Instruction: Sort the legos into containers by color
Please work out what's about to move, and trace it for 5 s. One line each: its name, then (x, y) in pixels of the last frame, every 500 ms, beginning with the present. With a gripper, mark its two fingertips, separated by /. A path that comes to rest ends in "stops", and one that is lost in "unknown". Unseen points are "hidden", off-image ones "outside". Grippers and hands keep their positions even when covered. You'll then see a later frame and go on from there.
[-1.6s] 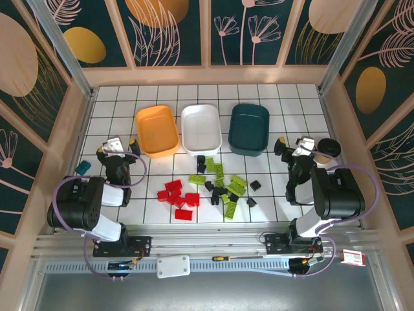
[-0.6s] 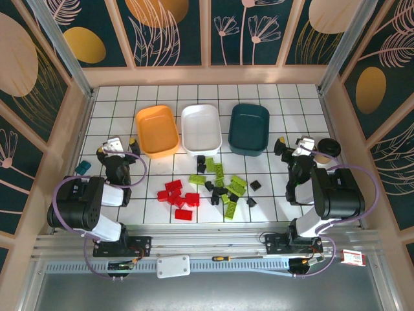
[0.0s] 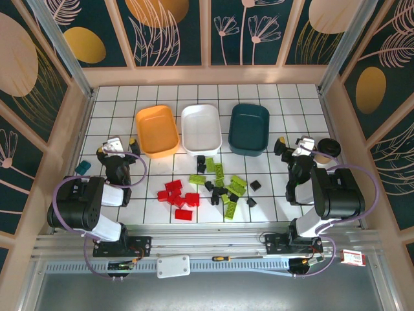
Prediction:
lime green lego brick: (219, 171) (219, 171) (219, 171) (219, 171) (219, 171) (219, 171) (219, 171) hidden hidden hidden (243, 137)
robot's left gripper: (107, 145)/(129, 138) (104, 141)/(127, 133) (88, 134)/(102, 115) (109, 140)/(115, 122) (132, 162)/(141, 146) (133, 170)/(143, 154) (133, 170)/(143, 155) (133, 171)/(144, 155) (132, 171)/(142, 155) (133, 174)/(145, 159) (150, 180)/(165, 172)
robot's right gripper: (286, 135)/(307, 143) (287, 136)/(307, 143) (304, 117)/(320, 133) (283, 129)/(295, 145) (231, 158)/(246, 161) (214, 162)/(227, 163) (213, 166)/(224, 167) (213, 167)/(219, 167) (224, 142)/(230, 143) (241, 122)/(251, 126) (238, 120)/(252, 127)

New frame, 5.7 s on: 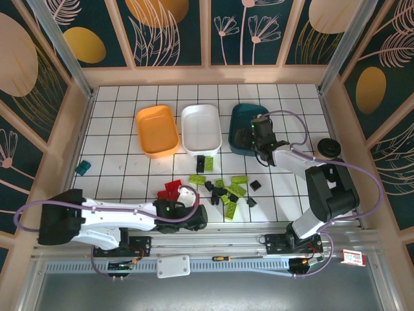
robot's left gripper: (179, 208)/(199, 213) (170, 213)/(193, 215) (175, 210)/(197, 211) (180, 208)/(195, 210) (163, 162)/(177, 157) (150, 132)/(162, 125) (149, 120)/(168, 109) (152, 157)/(168, 147) (149, 166)/(165, 155) (151, 169)/(167, 159) (152, 169)/(167, 159)
robot's right gripper: (241, 132)/(254, 138) (242, 132)/(256, 138) (243, 133)/(257, 140) (243, 133)/(257, 140) (244, 133)/(257, 140) (245, 133)/(259, 139) (242, 143)/(255, 148) (244, 176)/(256, 180) (243, 192)/(255, 196) (246, 199)/(254, 201) (247, 194)/(252, 195)

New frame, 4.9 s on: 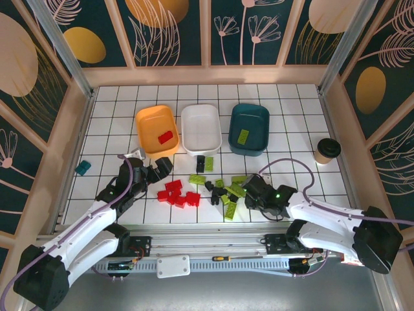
small red lego brick: (163, 196) (163, 196) (163, 196) (163, 196) (163, 196) hidden hidden hidden hidden hidden (158, 131)
robot's left gripper: (152, 169)/(167, 159) (151, 170)/(167, 160) (149, 175)/(165, 165) (146, 182)/(161, 173) (153, 192)/(167, 186) (158, 194)/(168, 191) (156, 185)/(164, 182) (150, 129)/(158, 125) (149, 124)/(160, 119) (151, 124)/(171, 113) (151, 157)/(169, 148)
robot's right gripper: (248, 197)/(252, 198) (216, 142)/(221, 143) (197, 120)/(202, 121) (199, 125)/(210, 128) (209, 138)/(220, 140) (211, 139)/(222, 142) (215, 138)/(227, 141) (226, 144)/(237, 147) (237, 156)/(249, 160) (250, 170)/(262, 176) (251, 179)/(262, 185)

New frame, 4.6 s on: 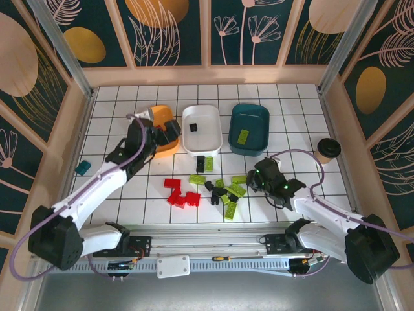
small black lego brick: (256, 187) hidden hidden hidden hidden hidden hidden hidden (199, 123) stops
red lego brick: (172, 183) (172, 183) (172, 183) (172, 183) (172, 183) (172, 183) hidden hidden hidden hidden (163, 133)
robot's left gripper: (155, 132)/(174, 122) (151, 160)/(169, 150) (151, 168)/(169, 158) (151, 169)/(168, 160) (148, 174)/(165, 164) (152, 183)/(168, 175) (158, 183)/(178, 179) (164, 181)/(179, 179) (156, 153)/(169, 149) (153, 127)/(165, 122) (151, 122)/(171, 113)
robot's right gripper: (251, 173)/(263, 179) (250, 180)/(262, 186) (257, 182)/(261, 184) (242, 163)/(246, 164) (199, 127)/(203, 127) (194, 125)/(206, 126) (204, 136)/(216, 138) (207, 139)/(219, 141) (213, 138)/(225, 141) (223, 147)/(235, 149) (235, 171)/(247, 175)

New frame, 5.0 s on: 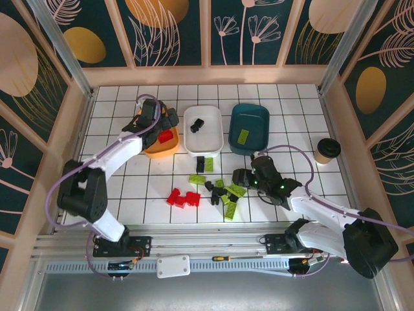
lime green lego brick: hidden (239, 179) hidden hidden hidden (244, 133) stops
robot's left gripper: (151, 122)/(171, 113) (158, 154)/(177, 146) (154, 165)/(173, 157) (153, 167)/(172, 159) (150, 169)/(169, 161) (154, 174)/(174, 167) (185, 165)/(199, 165) (181, 172)/(195, 172) (157, 172)/(175, 169) (167, 177)/(188, 176) (174, 174)/(187, 174)
robot's right gripper: (235, 171)/(247, 175) (230, 174)/(247, 178) (230, 173)/(243, 175) (232, 146)/(244, 149) (240, 125)/(252, 129) (237, 118)/(254, 125) (238, 134)/(255, 141) (241, 134)/(257, 141) stops

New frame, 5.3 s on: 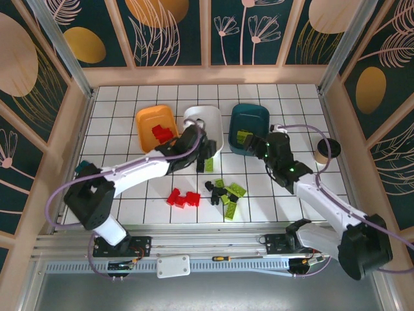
lime green lego brick: (245, 134) (246, 136) (255, 137) (255, 138) (255, 138) (255, 138) (255, 138) (255, 138) hidden hidden hidden
lime green lego brick: (209, 165) (209, 165) (209, 165) (209, 165) (209, 165) (215, 166) (223, 167) hidden hidden hidden hidden
robot's left gripper: (199, 144)/(212, 143) (239, 125)/(252, 124) (233, 117)/(255, 116) (186, 147)/(207, 144) (161, 168)/(181, 163) (157, 172)/(177, 165) (157, 173)/(177, 167) (156, 173)/(176, 167) (155, 173)/(175, 167) (153, 177)/(173, 171) (159, 187)/(178, 183)
robot's right gripper: (251, 134)/(266, 143) (261, 130)/(276, 139) (256, 136)/(271, 145) (229, 169)/(242, 172) (215, 172)/(226, 172) (211, 164)/(220, 166) (224, 166)/(235, 168) (219, 163)/(226, 163) (235, 138)/(241, 139) (242, 121)/(251, 125) (236, 123)/(249, 128)

